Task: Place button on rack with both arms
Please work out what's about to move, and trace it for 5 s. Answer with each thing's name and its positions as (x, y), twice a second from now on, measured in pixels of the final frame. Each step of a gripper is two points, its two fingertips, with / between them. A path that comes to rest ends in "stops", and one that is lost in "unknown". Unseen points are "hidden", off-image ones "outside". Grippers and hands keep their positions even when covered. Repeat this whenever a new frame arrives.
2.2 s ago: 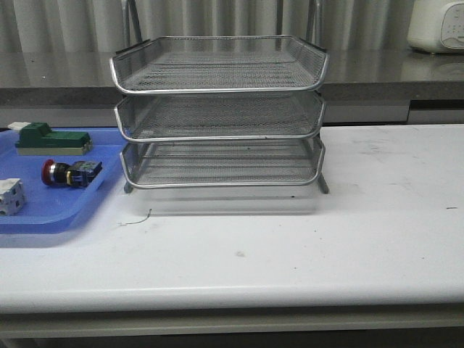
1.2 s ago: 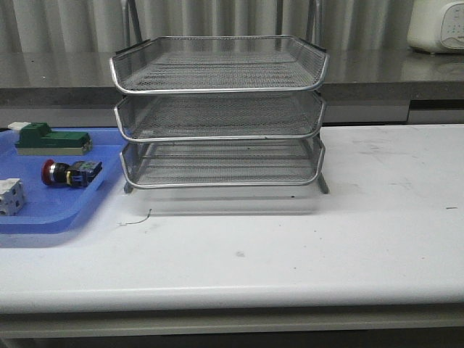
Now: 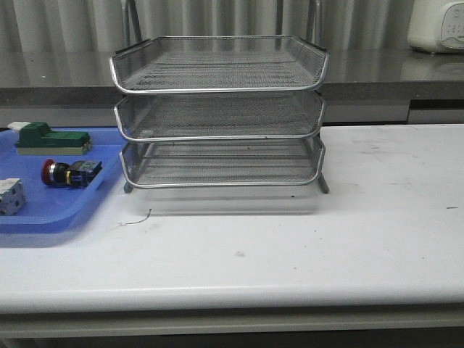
silver mesh tray: (220, 116) (220, 116) (220, 116) (220, 116) (220, 116) (220, 116) (219, 117) (218, 120) (217, 122) (215, 135) (214, 153)
robot's right gripper: outside outside outside (453, 119)/outside (321, 107)/(357, 146) (314, 113)/(334, 136) (310, 117)/(322, 132) (311, 119)/(315, 125) (309, 126)/(313, 132) (321, 149)/(326, 155) (340, 186)/(345, 193)

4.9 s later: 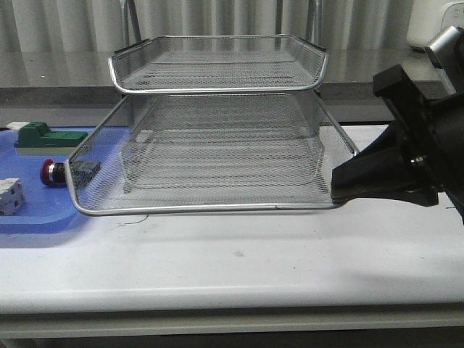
robot's left gripper: outside outside outside outside outside outside outside outside outside/(1, 85) (43, 138)/(64, 151) (64, 169)/(83, 180)
robot's right gripper: (338, 183)/(344, 190) (335, 184)/(351, 203) (401, 82)/(427, 109) outside outside outside stops

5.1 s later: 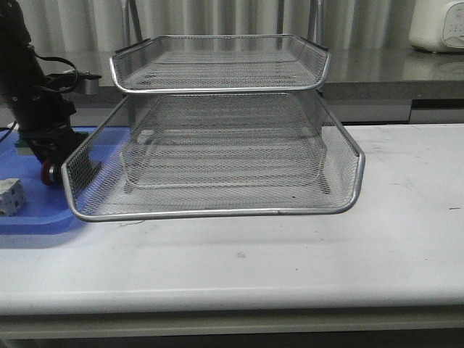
red push button switch: (71, 173) (71, 173) (68, 173) (29, 116) (48, 56) (149, 42) (213, 87) (215, 134) (212, 152) stops
robot's left gripper: (65, 173)/(84, 184) (70, 177)/(86, 189) (73, 179)/(81, 185) (18, 134)/(28, 138) (20, 42)/(30, 45) (173, 35)/(181, 39) (226, 111)/(236, 118) (223, 142)/(235, 149) (216, 138)/(237, 150) (196, 78)/(218, 85) (108, 36)/(109, 36)

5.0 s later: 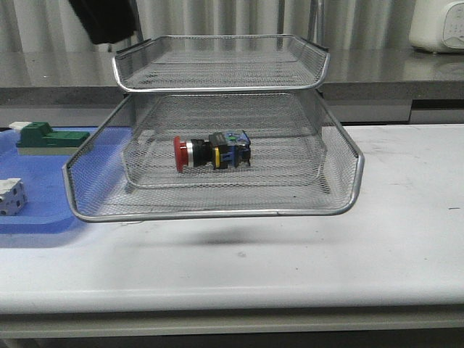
silver mesh tray: (213, 155) (213, 155) (213, 155) (213, 155) (213, 155) (213, 155) (213, 155) (213, 155) (214, 154) (219, 149) (219, 148)
robot's left gripper: (116, 38)/(116, 38) outside outside outside stops
robot's right gripper: outside outside outside outside outside outside (323, 101)/(324, 101) (164, 285)/(165, 284) (198, 261)/(198, 261) (183, 254)/(183, 254) (174, 253)/(174, 253)

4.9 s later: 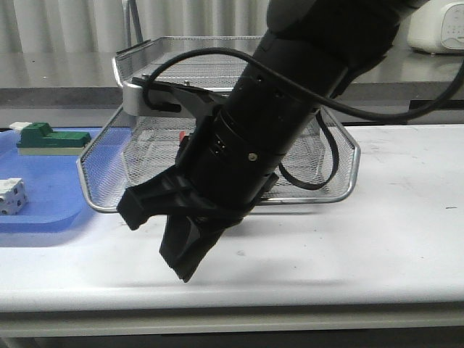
red push button switch: (216, 145) (215, 135) (215, 124) (217, 110) stops
silver mesh tray: (219, 149) (219, 141) (219, 132) (220, 118) stops
robot's right gripper: (175, 254)/(175, 254) (171, 222)/(171, 222) (181, 209)/(181, 209) (206, 145)/(206, 145) (191, 136)/(191, 136) outside outside outside stops

